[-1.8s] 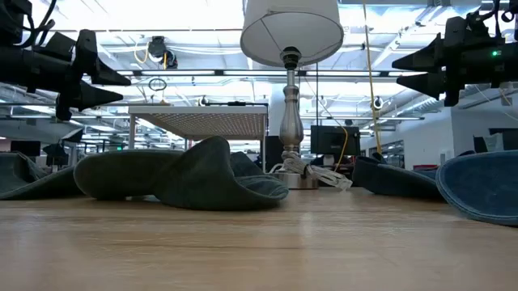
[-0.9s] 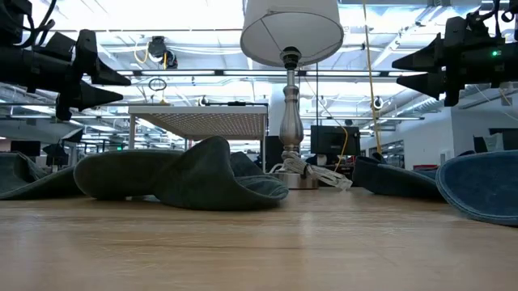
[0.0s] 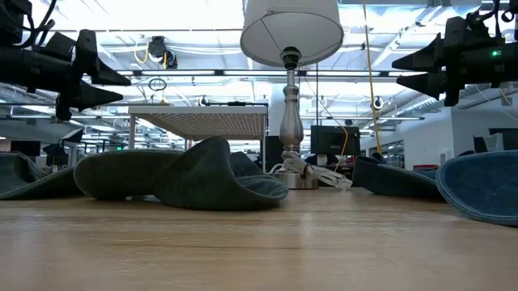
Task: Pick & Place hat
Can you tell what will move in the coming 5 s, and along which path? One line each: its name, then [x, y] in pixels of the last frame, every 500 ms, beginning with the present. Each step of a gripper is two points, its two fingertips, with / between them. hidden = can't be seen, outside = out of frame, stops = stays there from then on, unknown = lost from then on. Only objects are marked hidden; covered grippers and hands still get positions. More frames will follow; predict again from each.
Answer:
robot's right gripper: [390, 74]/[395, 88] [390, 74]/[395, 88] [390, 73]/[394, 88] [387, 43]/[393, 59] [371, 25]/[380, 39] [414, 39]/[425, 58] [473, 49]/[479, 64] outside outside outside outside

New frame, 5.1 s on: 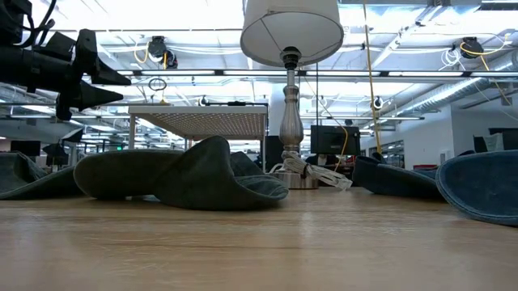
blue denim baseball cap: [484, 188] [484, 188] [483, 188] [481, 185] [482, 137] [433, 55] hidden hidden hidden hidden hidden
robot's left gripper: [125, 96]/[132, 82] [125, 96]/[132, 82] [125, 96]/[132, 82] [125, 96]/[132, 82] [125, 96]/[132, 82] [125, 96]/[132, 82] [125, 96]/[132, 82] [129, 85]/[134, 70] [129, 14]/outside outside outside

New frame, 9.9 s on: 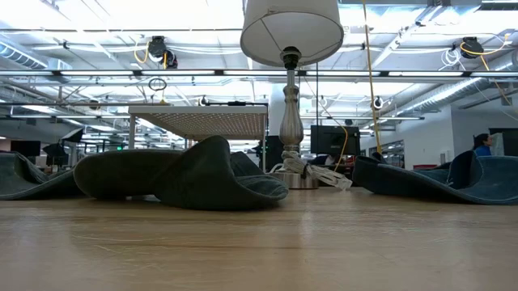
blue denim baseball cap: hidden hidden [176, 14] [193, 37] [202, 57] [211, 78] [216, 87] [219, 92] [221, 94] stops
robot's left gripper: outside outside outside outside [194, 33]/[194, 33] [208, 57]/[208, 57] [213, 74]/[213, 74] [216, 87]/[216, 87] [218, 89]/[218, 90] [213, 89]/[214, 96] [198, 81]/[198, 88]

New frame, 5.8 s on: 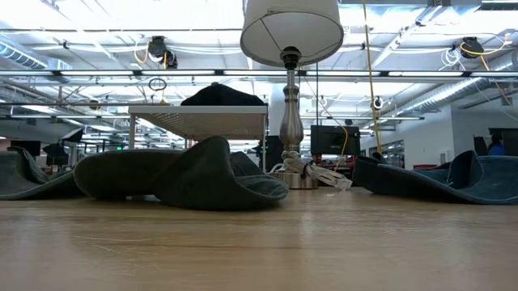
blue denim baseball cap: [440, 179] [440, 179] [440, 179] [440, 179] [440, 179] [440, 179] [440, 179] [440, 180] [440, 181] [439, 176] [437, 136]
robot's right gripper: outside outside outside outside/[386, 24] [368, 76]/[399, 89] [393, 128]/[423, 124] [404, 169]/[435, 160] [419, 181]/[444, 172] [431, 177]/[435, 175] [460, 163]/[461, 163] [465, 81]/[465, 81]

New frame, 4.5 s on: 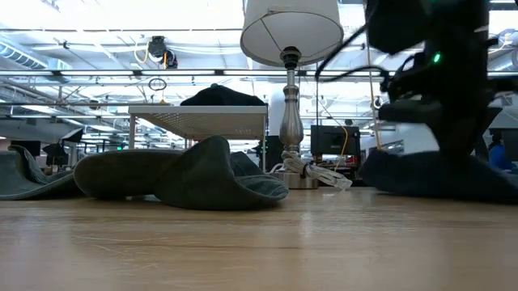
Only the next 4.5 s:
blue denim baseball cap: [439, 176] [437, 136] [393, 71] [317, 20] hidden hidden hidden hidden hidden hidden
robot's right gripper: [460, 163]/[461, 163] [465, 81]/[465, 81] [428, 2]/[428, 2] outside outside outside outside outside outside outside

